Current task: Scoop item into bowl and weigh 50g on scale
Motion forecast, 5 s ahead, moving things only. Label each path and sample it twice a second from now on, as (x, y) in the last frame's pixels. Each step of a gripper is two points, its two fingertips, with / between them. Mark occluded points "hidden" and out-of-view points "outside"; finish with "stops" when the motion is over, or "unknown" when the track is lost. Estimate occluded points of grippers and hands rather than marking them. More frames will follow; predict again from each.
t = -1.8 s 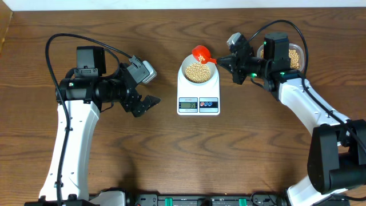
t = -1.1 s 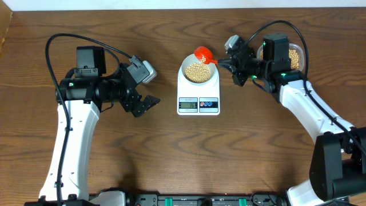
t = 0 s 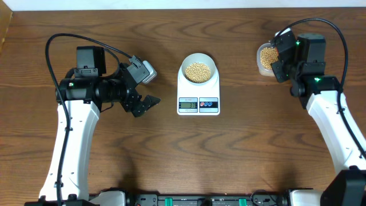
red scoop: hidden hidden (285, 58) (285, 59) (288, 59) (287, 57) (282, 55) (275, 49) (250, 46) (219, 49) (209, 52)
robot's right gripper: (282, 55)/(282, 55) (290, 66)/(290, 66) (283, 65)/(283, 65) (286, 67)/(286, 67) (296, 64)/(296, 64) (296, 62)/(296, 62) (294, 62)/(294, 62) (293, 56)/(293, 56) (263, 48)/(263, 48) (230, 56)/(230, 56) (223, 59)/(223, 59)

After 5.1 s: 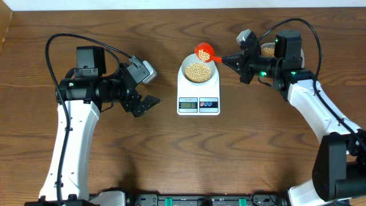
red scoop: (206, 53) (206, 54) (207, 53) (207, 53) (206, 54) (205, 55) (204, 56) (205, 56) (206, 57) (212, 56) (251, 37)
robot's right gripper: (223, 59)/(223, 59) (223, 60)/(223, 60) (223, 60)/(223, 60) (223, 59)/(223, 59) (223, 59)/(223, 59) (223, 59)/(223, 59) (221, 63)/(221, 63) (221, 63)/(221, 63) (221, 63)/(221, 63) (216, 72)/(216, 72) (236, 51)/(236, 51)

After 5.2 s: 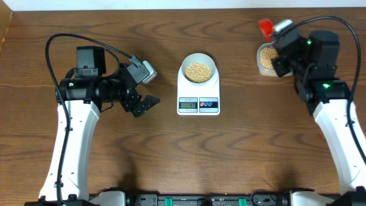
red scoop: (267, 30) (279, 46) (284, 57) (282, 58) (285, 52) (270, 40) (232, 37) (218, 44) (204, 51) stops
robot's right gripper: (278, 45)/(278, 45) (293, 63)/(293, 63) (283, 65)/(283, 65) (290, 62)/(290, 62) (295, 59)/(295, 59) (285, 47)/(285, 47) (238, 46)/(238, 46) (217, 58)/(217, 58) stops

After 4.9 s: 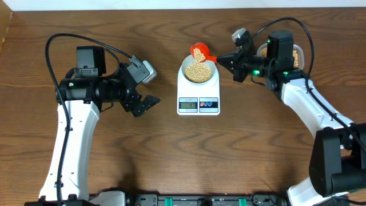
red scoop: (202, 53) (202, 53) (202, 53) (202, 53) (202, 54) (203, 54) (203, 54) (204, 55) (205, 52) (207, 49) (217, 42)
robot's right gripper: (218, 59)/(218, 59) (219, 59)/(219, 59) (219, 59)/(219, 59) (219, 59)/(219, 59) (218, 59)/(218, 59) (218, 60)/(218, 60) (220, 61)/(220, 61) (220, 60)/(220, 60) (220, 56)/(220, 56) (223, 56)/(223, 56) (231, 46)/(231, 46)

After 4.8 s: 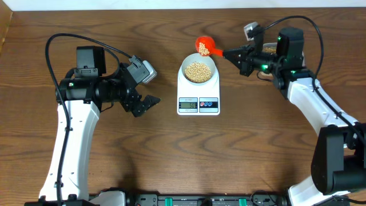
red scoop: (208, 47) (230, 35) (263, 38) (283, 46) (277, 51) (283, 34) (204, 57) (203, 60) (201, 62) (201, 63) (200, 67)
robot's right gripper: (225, 52)/(225, 52) (247, 42)/(247, 42) (280, 47)/(280, 47) (300, 56)/(300, 56) (289, 58)/(289, 58) (289, 45)/(289, 45) (218, 64)/(218, 64) (213, 67)/(213, 67) (213, 69)/(213, 69) stops

